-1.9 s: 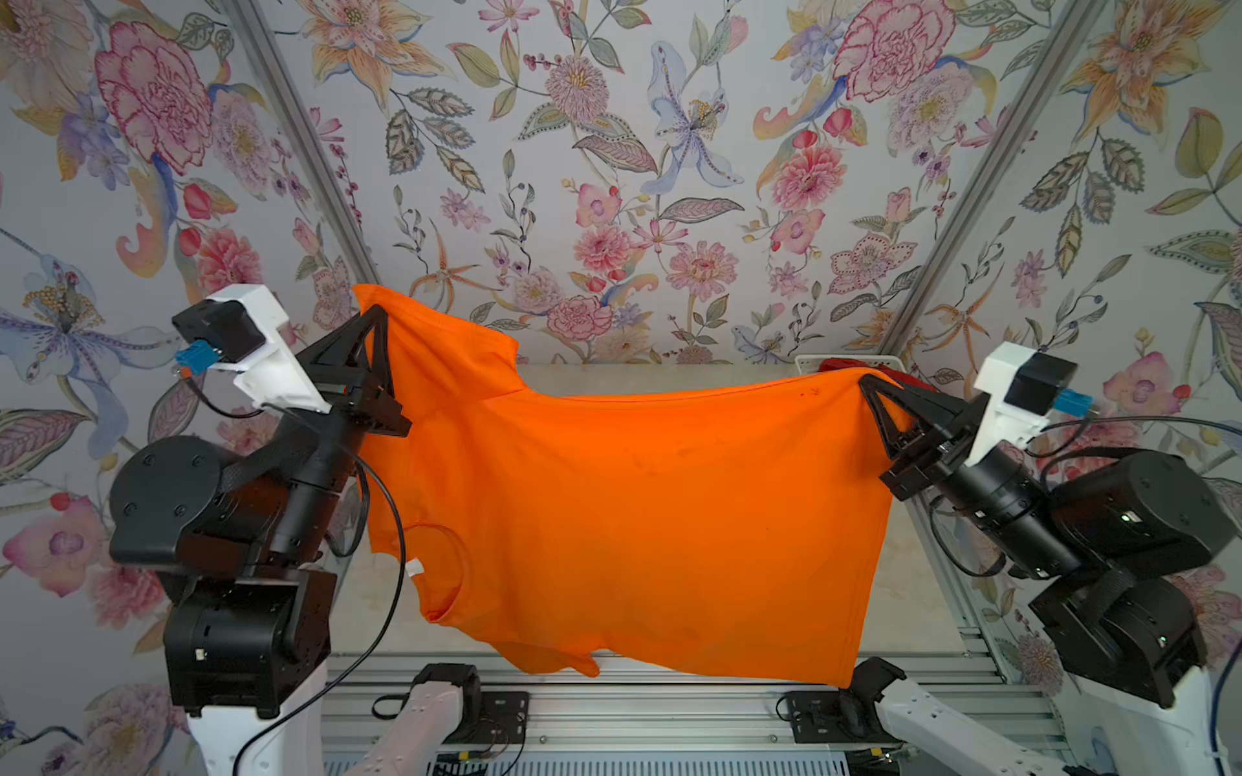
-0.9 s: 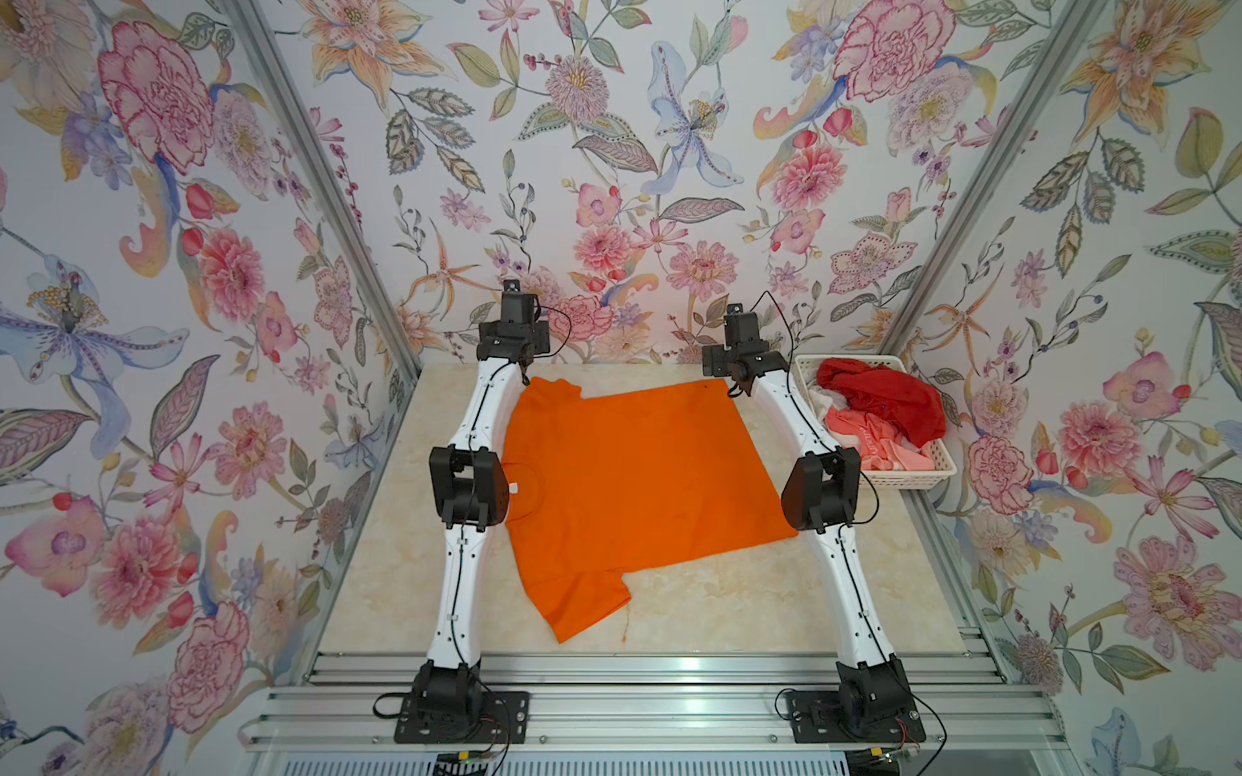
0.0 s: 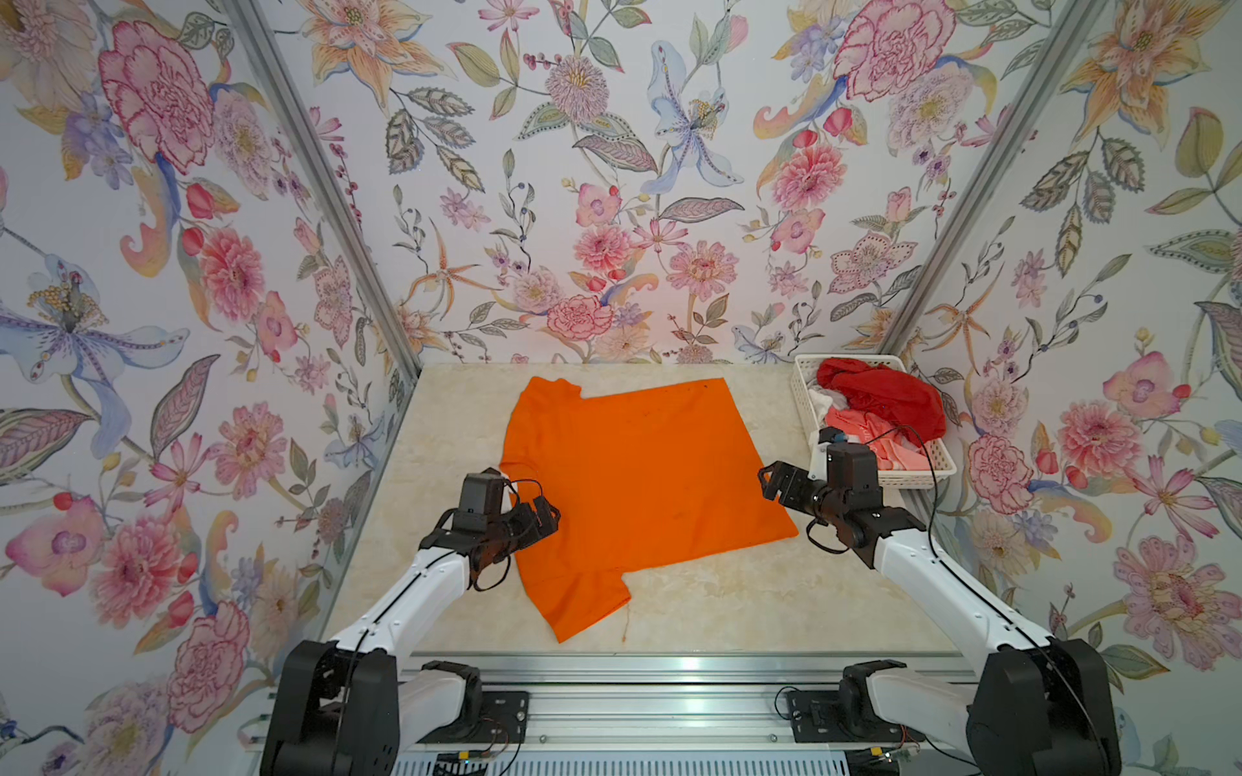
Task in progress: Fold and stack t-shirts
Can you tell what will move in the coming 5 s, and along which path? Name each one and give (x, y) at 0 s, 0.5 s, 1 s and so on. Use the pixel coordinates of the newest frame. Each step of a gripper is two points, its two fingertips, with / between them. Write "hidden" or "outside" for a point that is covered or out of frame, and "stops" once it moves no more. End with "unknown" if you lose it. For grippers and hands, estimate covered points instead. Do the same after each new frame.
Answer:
orange t-shirt: (633, 489) (633, 489) (633, 489) (633, 489) (631, 489) (633, 491) (634, 483) (635, 476) (637, 469) stops
robot's left gripper: (521, 538)/(560, 515) (534, 612)/(567, 585) (552, 632)/(573, 614) (559, 623)/(560, 622) (552, 621)/(553, 620) (548, 594)/(549, 594) (536, 539)/(538, 539) (555, 505)/(556, 505) (537, 497)/(538, 497) (548, 480)/(549, 479) (548, 477)/(550, 477)
robot's right gripper: (760, 474)/(799, 488) (756, 515)/(783, 537) (763, 512)/(790, 536) (769, 525)/(796, 554) (771, 524)/(783, 540) (778, 539)/(779, 539) (781, 519)/(782, 520) (764, 487)/(764, 488) stops

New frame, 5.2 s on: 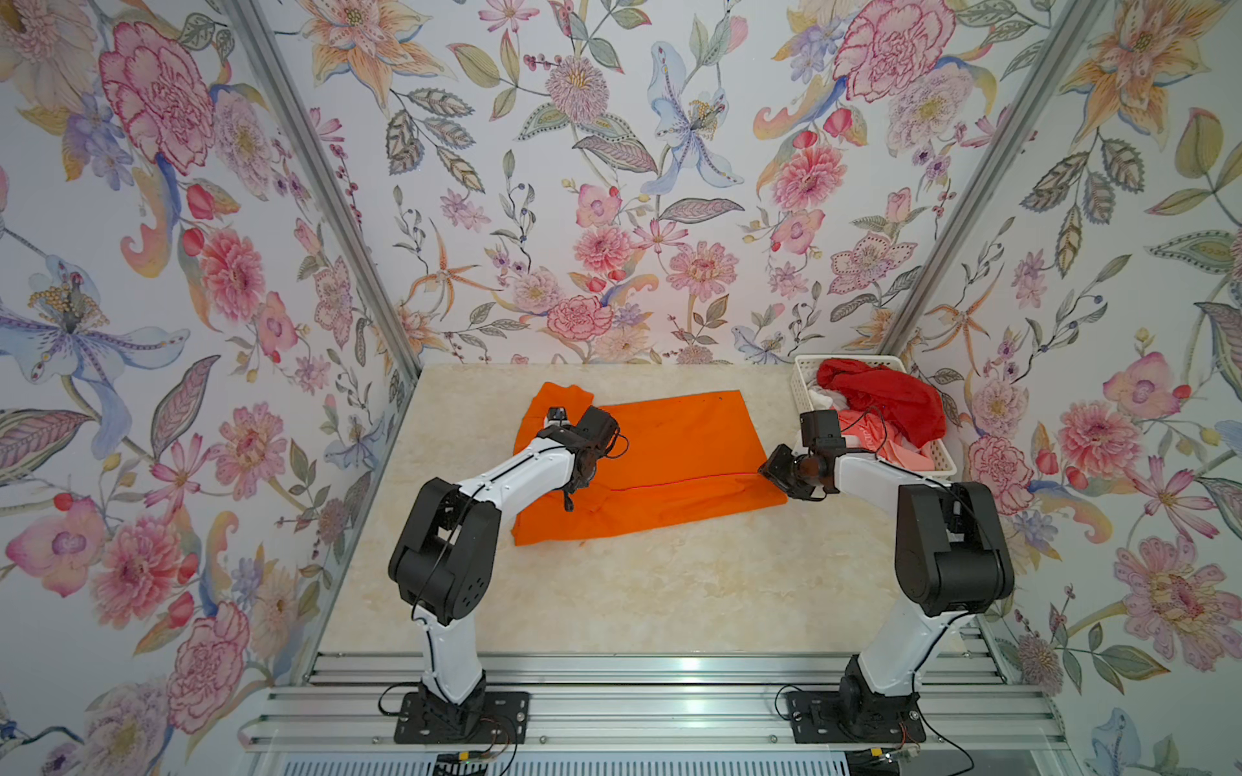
robot's left gripper: (546, 473)/(547, 473) (516, 445)/(555, 443) (548, 507)/(558, 506) (567, 518)/(568, 518) (571, 515)/(572, 515) (570, 479)/(571, 479) (550, 416)/(565, 416) (548, 494)/(549, 494) (553, 505)/(554, 505) (528, 435)/(529, 434) (511, 467)/(536, 465)
robot's right gripper: (760, 469)/(775, 481) (754, 436)/(779, 450) (722, 457)/(738, 462) (721, 477)/(721, 477) (704, 495)/(704, 495) (696, 500)/(697, 500) (692, 500)/(693, 500) (682, 507)/(683, 507) (678, 507)/(679, 508) (676, 507)/(677, 507) (691, 494)/(713, 496)

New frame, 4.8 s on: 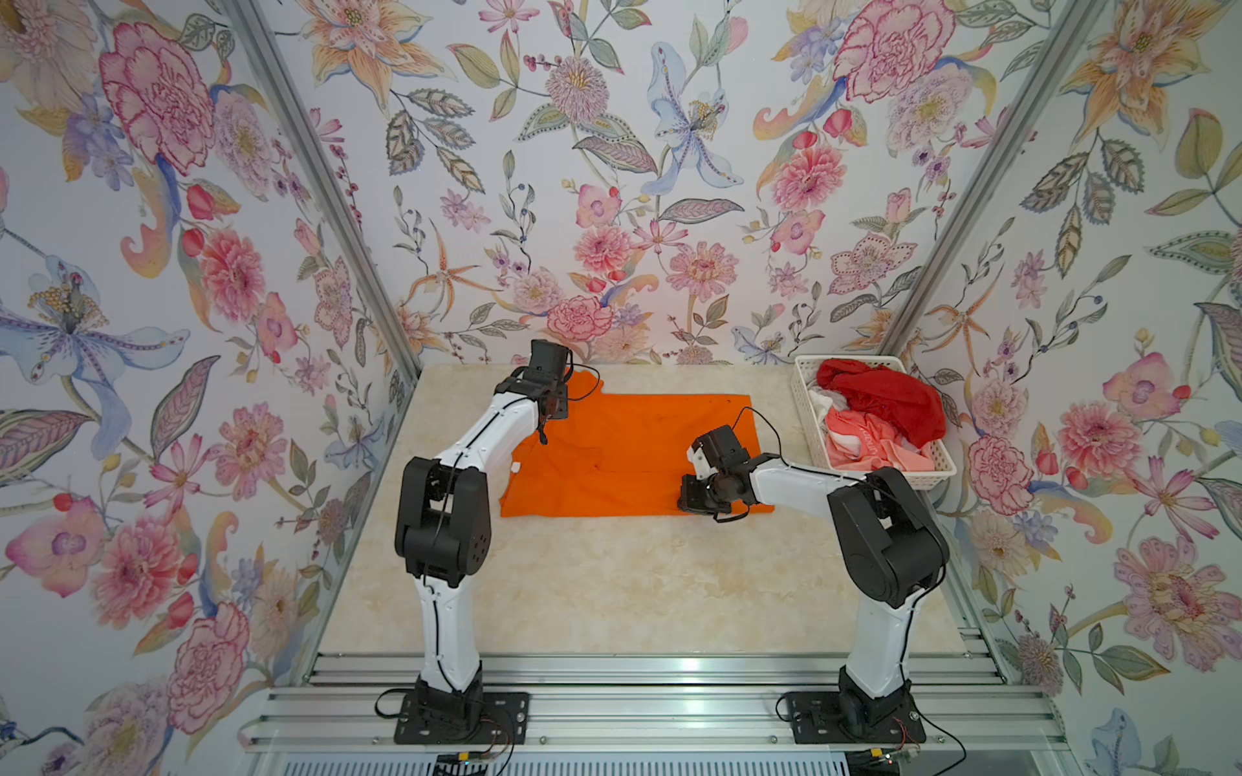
orange t-shirt: (633, 450) (633, 450) (633, 450) (633, 454) (641, 471) (650, 489) (650, 489) (650, 489) (642, 497) (635, 514) (631, 524)
robot's left gripper: (530, 402)/(549, 401) (494, 521)/(515, 519) (515, 499)/(516, 499) (515, 507)/(516, 506) (507, 574)/(508, 574) (508, 507)/(510, 507) (521, 485)/(522, 484) (530, 503)/(532, 503) (528, 540)/(529, 539) (495, 595)/(496, 594) (484, 462)/(531, 448)
robot's right gripper: (679, 504)/(684, 504) (727, 487)/(741, 490) (712, 497)/(713, 498) (720, 503)/(721, 504) (726, 546)/(726, 546) (737, 524)/(765, 528) (746, 540)/(749, 540) (749, 566)/(750, 567) (736, 545)/(737, 545) (753, 570)/(772, 574) (752, 461)/(784, 468)

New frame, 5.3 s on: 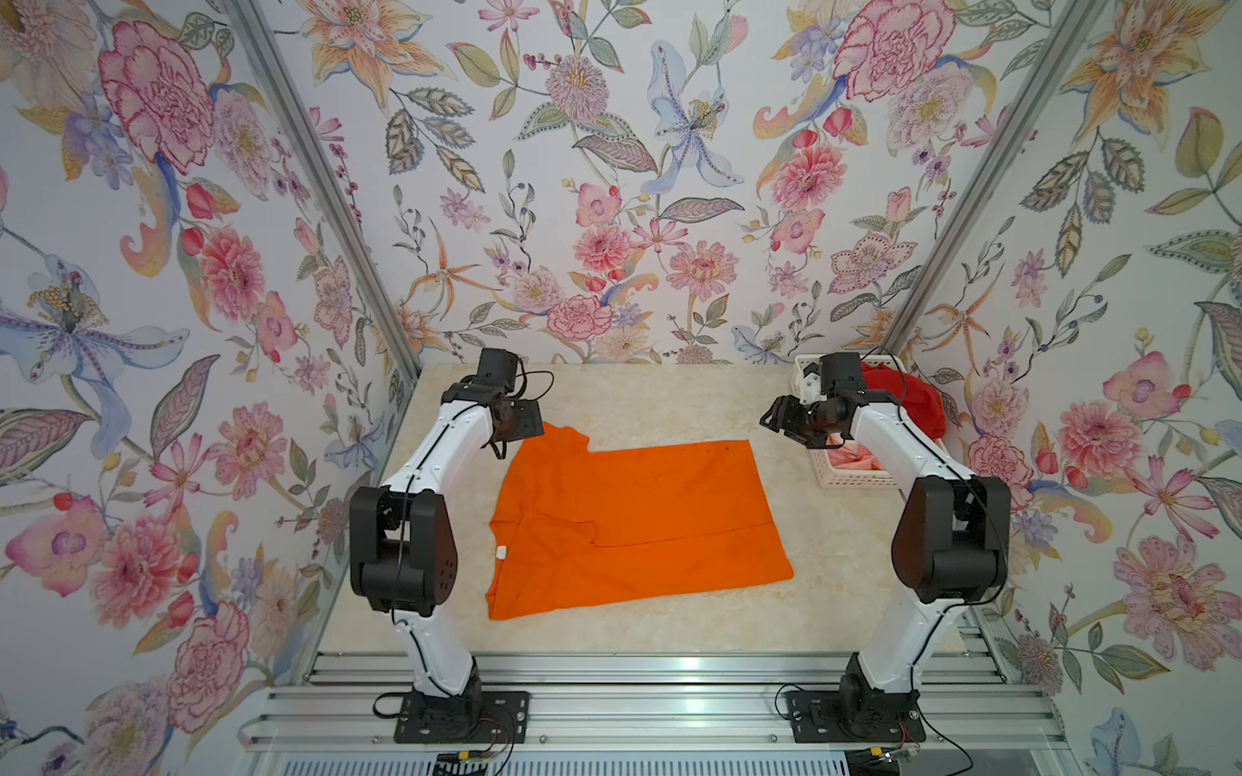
robot's left gripper: (494, 435)/(536, 425) (511, 448)/(545, 437) (515, 447)/(544, 440) (552, 447)/(553, 446) (546, 448)/(548, 448) (534, 441)/(536, 440) (541, 427)/(543, 427) (528, 459)/(530, 459) (524, 454)/(526, 454) (521, 491)/(522, 491) (488, 487)/(538, 486)
robot's right gripper: (761, 422)/(784, 432) (749, 429)/(765, 438) (746, 442)/(760, 451) (740, 439)/(753, 448) (731, 446)/(732, 447) (738, 429)/(739, 430) (744, 442)/(745, 443) (745, 441)/(746, 441) (743, 443)/(744, 443) (743, 474)/(744, 474) (741, 475)/(760, 479)

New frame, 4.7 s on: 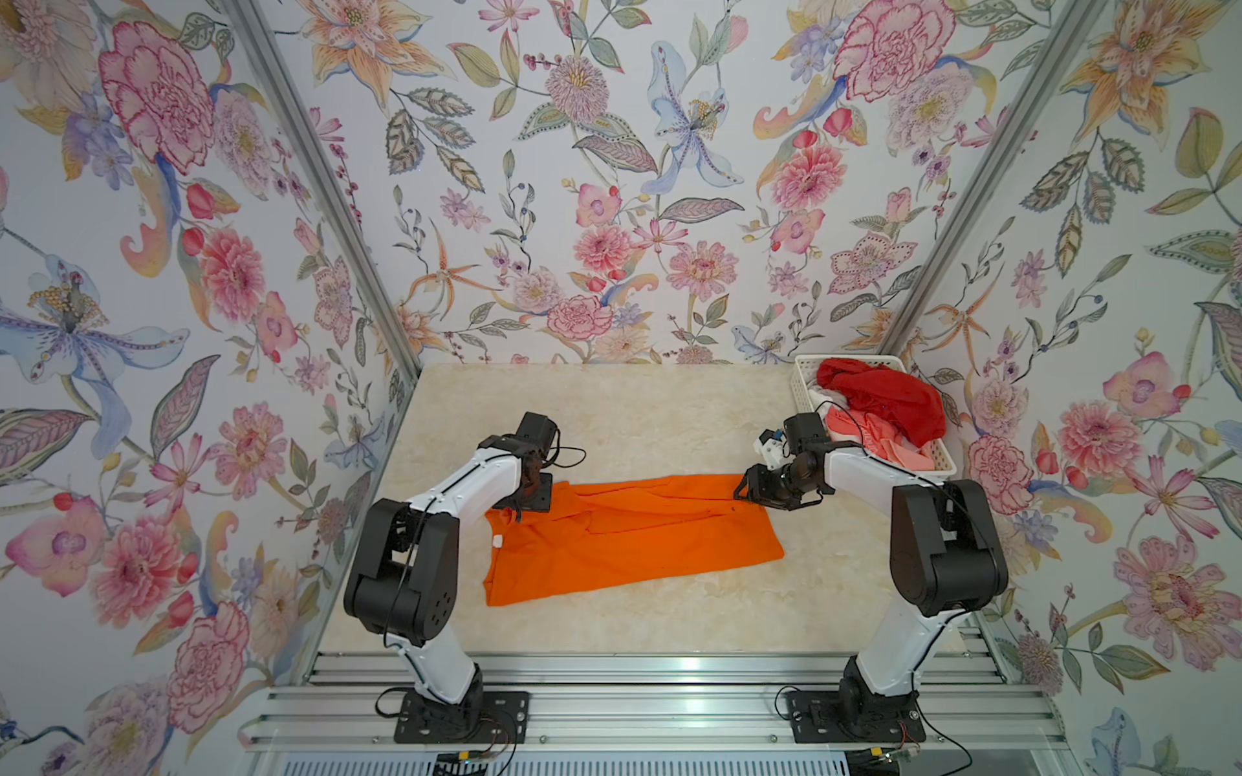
orange t-shirt: (629, 535) (629, 535) (629, 535) (629, 535) (629, 533) (629, 533) (629, 533) (627, 532) (623, 527) (619, 522) (619, 512)
robot's left gripper: (509, 501)/(539, 503) (498, 475)/(546, 474) (517, 492)/(554, 489) (503, 499)/(538, 484) (522, 487)/(524, 486) (525, 469)/(527, 468) (532, 469)/(534, 469) (537, 469)/(539, 469) (533, 462)/(535, 462) (527, 428)/(529, 428) (525, 409)/(527, 409)
robot's right gripper: (735, 496)/(752, 500) (731, 455)/(749, 458) (746, 513)/(757, 517) (752, 504)/(769, 514) (748, 507)/(764, 517) (740, 517)/(754, 529) (743, 508)/(753, 516) (745, 521)/(748, 523) (753, 504)/(754, 505) (745, 469)/(745, 469) (734, 422)/(735, 423)

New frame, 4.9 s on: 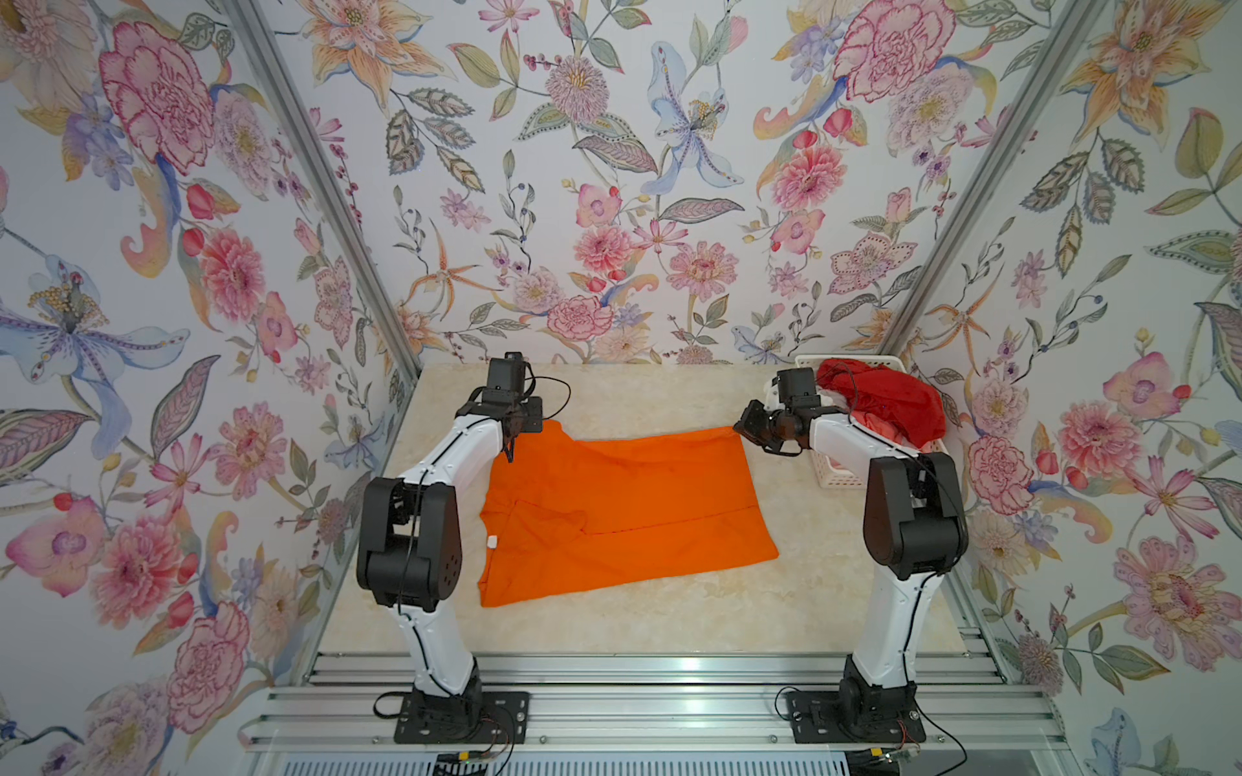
orange t-shirt: (619, 512) (619, 510) (619, 510) (619, 510) (619, 510) (618, 509) (628, 497) (627, 497) (630, 508) (637, 553) (637, 554)
robot's left gripper: (524, 412)/(526, 412) (502, 390)/(546, 390) (503, 401)/(543, 392) (512, 444)/(544, 432) (505, 445)/(538, 433) (522, 425)/(560, 430) (495, 417)/(538, 423) (560, 513)/(561, 513) (551, 554)/(552, 554) (550, 612)/(552, 613) (532, 440)/(573, 446)
robot's right gripper: (736, 428)/(736, 428) (723, 398)/(736, 408) (727, 380)/(743, 386) (729, 415)/(744, 423) (720, 421)/(731, 428) (700, 429)/(718, 426) (738, 424)/(758, 419) (741, 482)/(743, 482) (744, 530)/(745, 530) (758, 579)/(768, 578) (746, 457)/(775, 455)

